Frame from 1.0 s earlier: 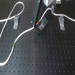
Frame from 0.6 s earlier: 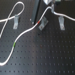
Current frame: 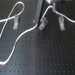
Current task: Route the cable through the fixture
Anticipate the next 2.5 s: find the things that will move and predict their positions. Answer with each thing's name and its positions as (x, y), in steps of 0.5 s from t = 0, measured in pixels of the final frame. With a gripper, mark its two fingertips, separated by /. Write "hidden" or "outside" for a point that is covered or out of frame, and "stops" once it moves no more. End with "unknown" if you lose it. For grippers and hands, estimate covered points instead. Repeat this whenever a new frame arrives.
white cable: (25, 31) (26, 31) (27, 30) (27, 29) stops
robot gripper: (54, 12)/(55, 11) (56, 18)/(57, 17) (58, 17)/(60, 17) (57, 14)/(59, 14) (57, 14)/(58, 14) (56, 14)/(58, 14)

